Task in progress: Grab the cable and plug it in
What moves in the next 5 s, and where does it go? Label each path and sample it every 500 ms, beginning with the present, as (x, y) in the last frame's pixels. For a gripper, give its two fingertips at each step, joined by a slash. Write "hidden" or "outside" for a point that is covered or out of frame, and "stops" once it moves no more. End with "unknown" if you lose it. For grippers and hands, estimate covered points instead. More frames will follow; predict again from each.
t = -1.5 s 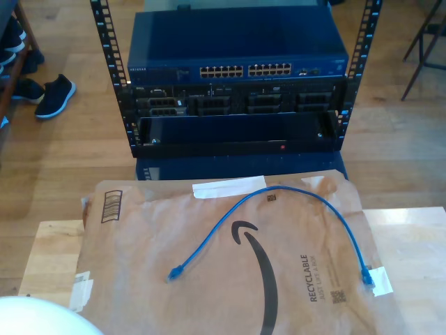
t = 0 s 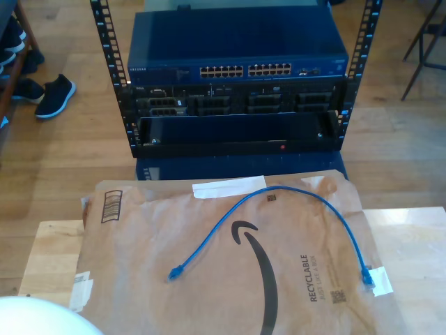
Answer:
blue ethernet cable: (276, 188) (276, 188) (276, 188) (276, 188) (276, 188) (276, 188) (276, 188) (292, 197) (308, 205) (326, 207) (333, 190)
robot's left gripper: outside outside outside outside outside/(24, 315) (65, 317)/(73, 274) (96, 304)/(104, 262) (100, 306)/(108, 264) (100, 304)/(108, 263) (149, 210)/(147, 172) (195, 113)/(198, 77)
robot's right gripper: outside outside outside outside (330, 244)/(363, 283) (226, 228)/(252, 264) (187, 241)/(211, 270) (199, 243)/(213, 262) (204, 252)/(206, 254) (261, 193)/(261, 196) (254, 151)/(254, 155)

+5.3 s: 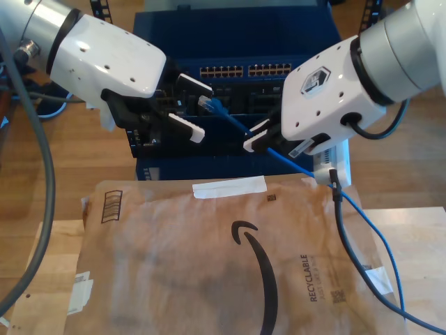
blue ethernet cable: (332, 188) (332, 188) (331, 189) (331, 189) (331, 190) (331, 191) (331, 193) (330, 194) (330, 194) (330, 196) (325, 203)
robot's left gripper: (196, 130)/(204, 95) (198, 127)/(204, 99) (195, 115)/(199, 93) (195, 115)/(200, 90) (196, 115)/(200, 95) (198, 119)/(201, 105) (192, 117)/(194, 106) (191, 115)/(192, 104) (192, 112)/(193, 101) (193, 109)/(194, 104) (193, 112)/(194, 108)
robot's right gripper: (254, 140)/(254, 145) (254, 138)/(254, 143) (254, 139)/(254, 143) (252, 141)/(252, 146) (252, 141)/(252, 145) (252, 143)/(252, 148) (252, 144)/(252, 148) (252, 145)/(251, 150) (252, 145)/(251, 150) (252, 145)/(251, 150) (256, 131)/(254, 161)

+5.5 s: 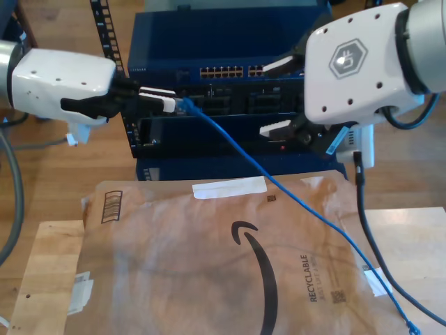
blue ethernet cable: (307, 208) (307, 213) (271, 207) (272, 208) (274, 204) (274, 199) (271, 199) (270, 199) (274, 199) (282, 199) (297, 201)
robot's left gripper: (169, 103)/(170, 100) (167, 100)/(168, 99) (161, 100)/(163, 99) (161, 101)/(163, 100) (159, 97)/(162, 96) (150, 88)/(153, 88) (148, 91)/(152, 90) (149, 96)/(152, 96) (148, 96)/(152, 96) (149, 97)/(153, 96) (151, 99)/(155, 99)
robot's right gripper: (274, 77)/(272, 128) (242, 64)/(238, 122) (210, 78)/(206, 138) (206, 85)/(203, 138) (192, 86)/(189, 138) (175, 82)/(174, 135) (178, 75)/(176, 126) (179, 77)/(177, 115) (178, 84)/(177, 116) (176, 91)/(175, 113) (176, 92)/(175, 114)

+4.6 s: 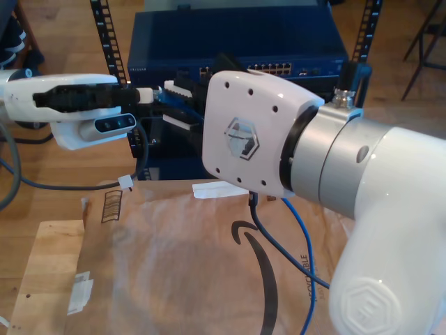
blue ethernet cable: (284, 199) (300, 202) (316, 205) (335, 200) (384, 218) (424, 251) (429, 262) (424, 262) (420, 262) (411, 251) (393, 241)
robot's left gripper: (150, 97)/(154, 97) (151, 101)/(155, 101) (149, 102)/(155, 102) (100, 125)/(121, 118) outside outside outside outside stops
robot's right gripper: (176, 92)/(175, 114) (176, 92)/(175, 114) (177, 89)/(177, 100) (179, 98)/(179, 107) (308, 81)/(306, 89) (404, 109)/(403, 115) (413, 144)/(412, 150) (406, 146)/(406, 151) (386, 119)/(386, 125) (373, 113)/(373, 119) (346, 124)/(347, 129)

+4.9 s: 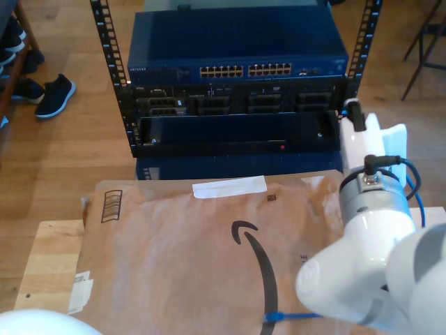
blue ethernet cable: (401, 244) (362, 230) (356, 231) (356, 229) (352, 225) (341, 216) (330, 205) (327, 197) (325, 192) stops
robot's right gripper: (355, 107)/(355, 113) (325, 85)/(325, 91) (322, 97)/(321, 103) (326, 96)/(325, 102) (325, 100)/(324, 104) (301, 93)/(300, 97) (289, 83)/(288, 87) (292, 78)/(291, 82) (293, 75)/(292, 79) stops

